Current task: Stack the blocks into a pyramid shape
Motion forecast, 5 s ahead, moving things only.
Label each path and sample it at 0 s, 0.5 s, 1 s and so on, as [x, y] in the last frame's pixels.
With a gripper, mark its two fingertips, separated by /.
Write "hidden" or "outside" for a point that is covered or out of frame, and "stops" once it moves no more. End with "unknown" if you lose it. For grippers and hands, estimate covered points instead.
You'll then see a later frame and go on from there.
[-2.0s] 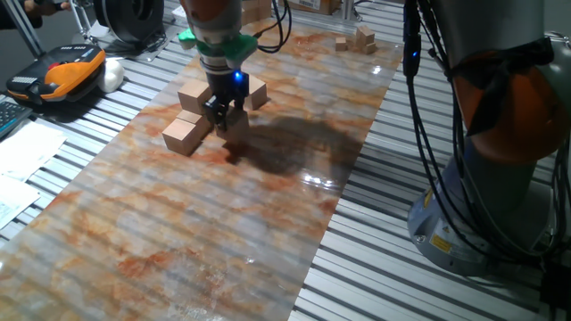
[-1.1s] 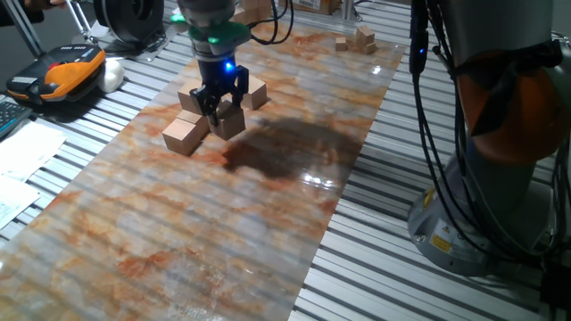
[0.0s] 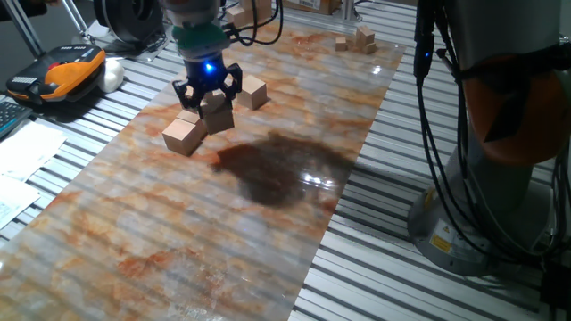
wooden cube: [217, 114] [211, 108] [207, 106] [205, 107] [202, 107] [199, 107] [195, 107] [191, 107] [188, 107] stops
gripper: [203, 116]/[228, 108] [198, 110]/[223, 104] [196, 105]/[221, 102] [193, 105]/[217, 104] [191, 103]/[213, 105] [190, 102]/[210, 107] [184, 101]/[202, 108] [181, 101]/[201, 107] [178, 100]/[197, 106] stops

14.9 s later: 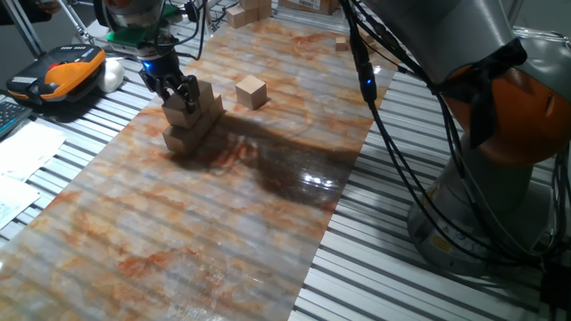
gripper: [172, 106]/[191, 111] [172, 106]/[191, 111] [170, 105]/[192, 111] [170, 105]/[193, 111] [170, 105]/[194, 110] [171, 105]/[195, 110] [171, 105]/[196, 110] [171, 100]/[196, 105] [169, 89]/[194, 94] [174, 86]/[195, 89] [183, 86]/[191, 86]

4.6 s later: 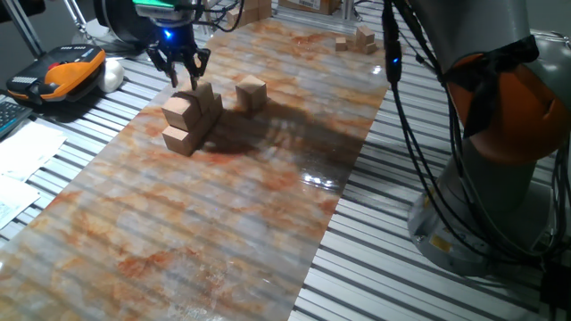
gripper: [176, 86]/[194, 88] [185, 87]/[189, 87] [192, 81]/[192, 81] [201, 76]/[201, 76] [210, 73]/[210, 73] [219, 71]/[219, 71] [225, 75]/[225, 75] [228, 77]/[228, 77] [228, 77]/[228, 77] [225, 80]/[229, 77] [222, 83]/[235, 74]

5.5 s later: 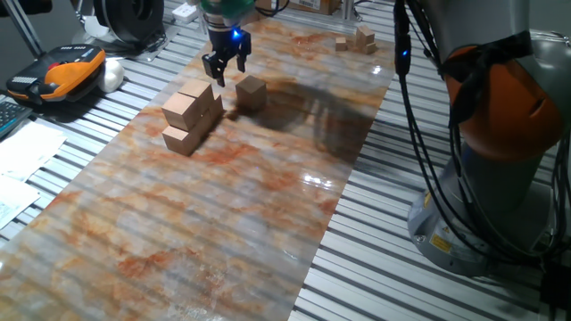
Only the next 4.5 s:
gripper: [223, 85]/[242, 72] [227, 85]/[247, 72] [229, 87]/[253, 72] [232, 89]/[257, 73] [235, 91]/[259, 76] [236, 93]/[258, 77] [236, 94]/[258, 77] stops

